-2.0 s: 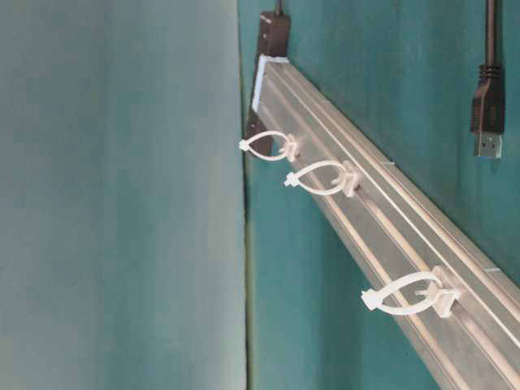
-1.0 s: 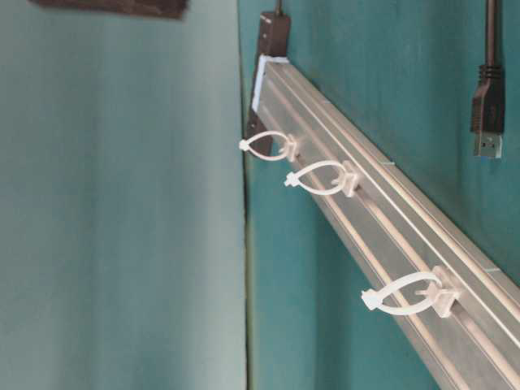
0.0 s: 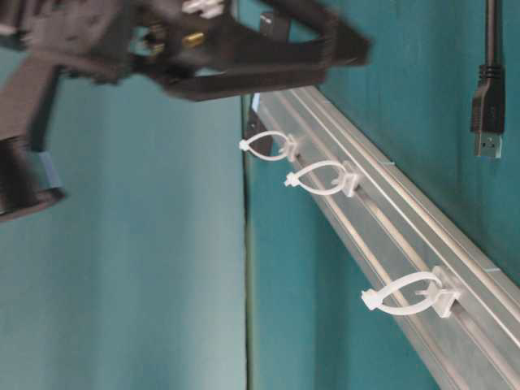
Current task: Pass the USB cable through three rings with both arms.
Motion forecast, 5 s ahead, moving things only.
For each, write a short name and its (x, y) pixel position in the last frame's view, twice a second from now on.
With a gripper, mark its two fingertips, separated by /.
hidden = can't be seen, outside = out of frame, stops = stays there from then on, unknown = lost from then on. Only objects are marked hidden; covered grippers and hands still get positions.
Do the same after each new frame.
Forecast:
black USB cable: (489, 89) (489, 89) (489, 89) (489, 89) (487, 89) (456, 87) (296, 78) (136, 68) (121, 73) (155, 69) (189, 82)
right gripper: (370, 50)/(326, 74) (474, 50)/(409, 77) (518, 18)/(460, 48) (518, 19)/(474, 42) (511, 33)/(498, 39) (478, 34)/(465, 40) (311, 31)/(302, 38) (144, 27)/(140, 36) (127, 47)/(124, 56) (157, 47)/(154, 58) (189, 65)/(185, 74)

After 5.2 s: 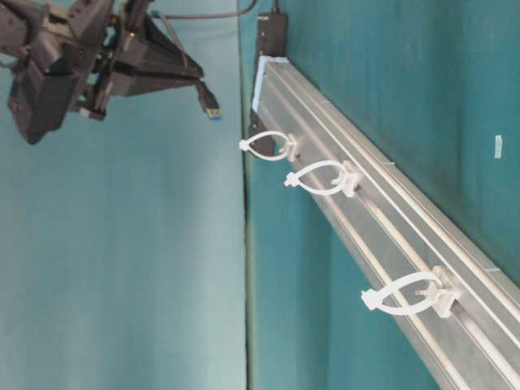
black USB cable: (202, 88) (236, 103) (257, 119) (264, 135) (266, 149) (266, 151) (267, 151) (267, 152) (268, 152) (269, 154) (271, 155)
right gripper: (202, 72)/(197, 80) (234, 86)/(229, 94) (254, 100)/(249, 108) (261, 115)/(256, 124) (264, 128)/(258, 136) (265, 129)/(259, 138) stops
left gripper: outside outside outside outside (0, 304)/(34, 311) (116, 227)/(133, 251) (187, 192)/(194, 220) (246, 167)/(245, 196) (293, 148)/(286, 177) (290, 149)/(284, 174) (286, 150)/(282, 171)

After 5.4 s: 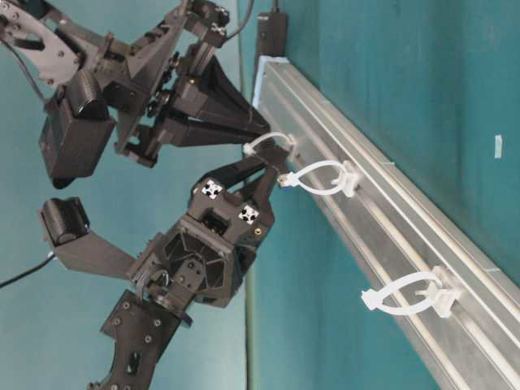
black USB cable: (272, 156) (272, 157) (271, 158) (270, 158) (260, 161) (259, 173) (253, 180) (252, 177) (257, 172) (266, 165) (283, 155)
right gripper: (270, 128)/(264, 138) (269, 128)/(263, 138) (268, 128)/(261, 139) (268, 128)/(254, 141) (258, 111)/(226, 145) (249, 131)/(214, 162) (265, 146)/(227, 176) (274, 151)/(244, 175) (276, 150)/(258, 165) (281, 146)/(273, 154) (295, 136)/(285, 145)
left gripper: (284, 151)/(280, 169) (282, 159)/(280, 171) (281, 165)/(280, 173) (278, 164)/(278, 172) (270, 171)/(271, 179) (266, 187)/(267, 196) (254, 194)/(257, 204) (245, 194)/(250, 211) (238, 194)/(248, 223) (219, 212)/(234, 248) (138, 292)/(166, 314)

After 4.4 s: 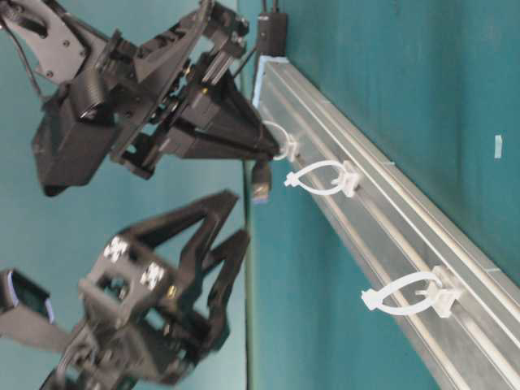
black USB cable: (262, 168) (280, 156) (294, 150) (314, 154) (319, 167) (322, 178) (320, 188) (319, 191) stops
right gripper: (278, 149)/(270, 157) (292, 136)/(283, 145) (304, 133)/(294, 142) (319, 135)/(308, 145) (323, 145)/(312, 154) (327, 156)/(316, 165) (330, 166)/(317, 174) (330, 169)/(317, 177) stops
left gripper: (232, 194)/(245, 233) (158, 277)/(183, 302) (61, 352)/(103, 360) (18, 386)/(61, 385) outside outside outside outside (206, 276)/(234, 301) (261, 235)/(283, 268) (315, 193)/(332, 233)

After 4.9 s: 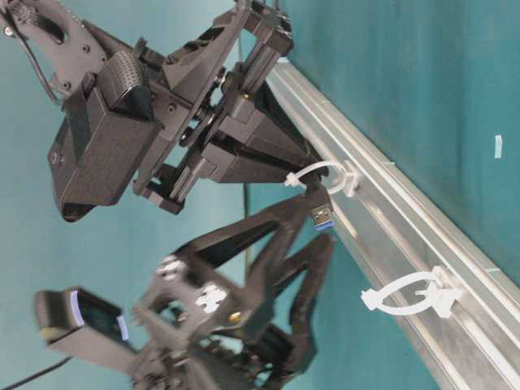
black USB cable: (316, 191) (318, 191) (318, 192) (318, 192) (318, 194) (328, 209) (308, 216) (300, 227) (301, 234) (305, 239) (325, 236)
right gripper: (327, 170)/(314, 177) (327, 170)/(314, 177) (327, 170)/(314, 177) (325, 170)/(312, 177) (326, 156)/(291, 185) (313, 148)/(269, 186) (330, 160)/(283, 200) (328, 189)/(300, 208) (323, 205)/(310, 211) (325, 205)/(315, 213) (337, 199)/(326, 209)
left gripper: (312, 196)/(329, 236) (324, 184)/(344, 223) (330, 192)/(341, 213) (333, 196)/(340, 209) (336, 203)/(342, 215) (352, 232)/(357, 244) (324, 242)/(333, 251) (313, 246)/(323, 255) (314, 248)/(324, 257) (308, 262)/(328, 274) (303, 305)/(340, 335)

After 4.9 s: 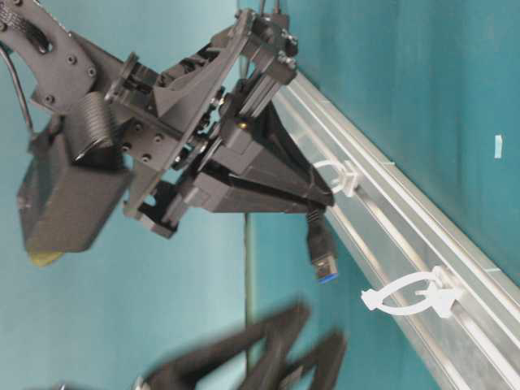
black USB cable: (318, 236) (350, 234) (373, 252) (392, 284) (410, 316) (412, 331) (404, 335) (403, 336) (403, 336) (404, 335) (405, 332)
right gripper: (332, 199)/(322, 208) (354, 201)/(341, 211) (373, 216)/(358, 226) (390, 241)/(373, 254) (407, 266)/(388, 282) (412, 280)/(392, 295) (409, 287)/(389, 298) stops
left gripper: (303, 305)/(340, 335) outside outside outside outside outside outside (393, 357)/(418, 388) (423, 348)/(430, 386) (438, 346)/(436, 380) (448, 346)/(441, 375)

